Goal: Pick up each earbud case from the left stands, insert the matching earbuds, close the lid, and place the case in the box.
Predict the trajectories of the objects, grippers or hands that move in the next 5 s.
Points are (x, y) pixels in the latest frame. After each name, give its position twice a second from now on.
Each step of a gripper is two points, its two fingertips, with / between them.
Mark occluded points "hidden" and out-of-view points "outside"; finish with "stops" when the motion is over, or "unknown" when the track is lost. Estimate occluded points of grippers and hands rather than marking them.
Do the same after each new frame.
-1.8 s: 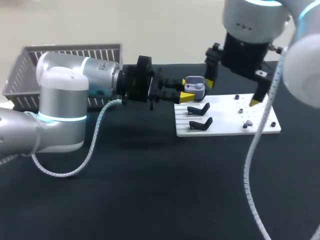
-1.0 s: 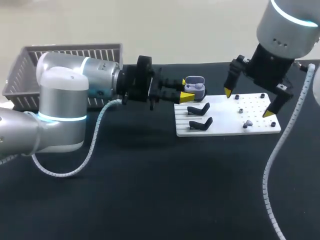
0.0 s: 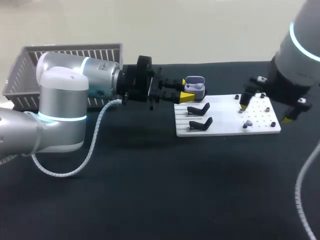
purple earbud: (249, 124) (249, 124) (249, 124) (249, 124) (249, 124) (249, 124) (249, 124) (247, 116) (244, 104) (242, 92) (240, 90)
robot's right gripper: (246, 109)/(281, 120) (243, 116)/(275, 125) (237, 118)/(264, 125) (244, 123)/(258, 126) (245, 123)/(257, 126) (246, 124)/(256, 127) (246, 124)/(253, 127) (247, 123)/(252, 124) (253, 107)/(260, 107) (238, 94)/(245, 92) (237, 90)/(244, 88)

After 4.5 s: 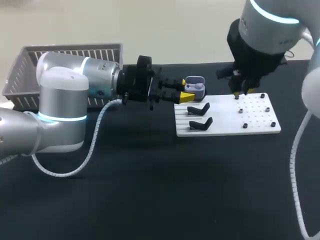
purple earbud: (242, 92) (240, 90) (224, 79) (206, 76) (198, 77) (193, 80) (190, 82) (190, 82) (191, 82) (191, 83) (191, 86)
robot's right gripper: (238, 94)/(245, 92) (237, 90)/(244, 88) (223, 81)/(230, 79) (200, 76)/(206, 73) (194, 80)/(200, 77) (189, 81)/(195, 77) (187, 83)/(193, 79) (187, 83)/(193, 80) (189, 83)/(194, 79) (188, 84)/(194, 81) (188, 87)/(196, 83)

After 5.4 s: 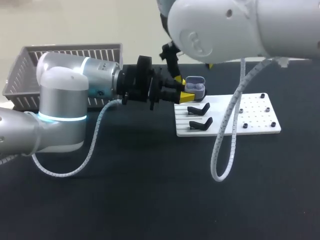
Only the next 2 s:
robot's right gripper: (182, 80)/(208, 68) (197, 63)/(232, 61) (201, 71)/(234, 72) (195, 79)/(228, 79) (201, 59)/(237, 57)

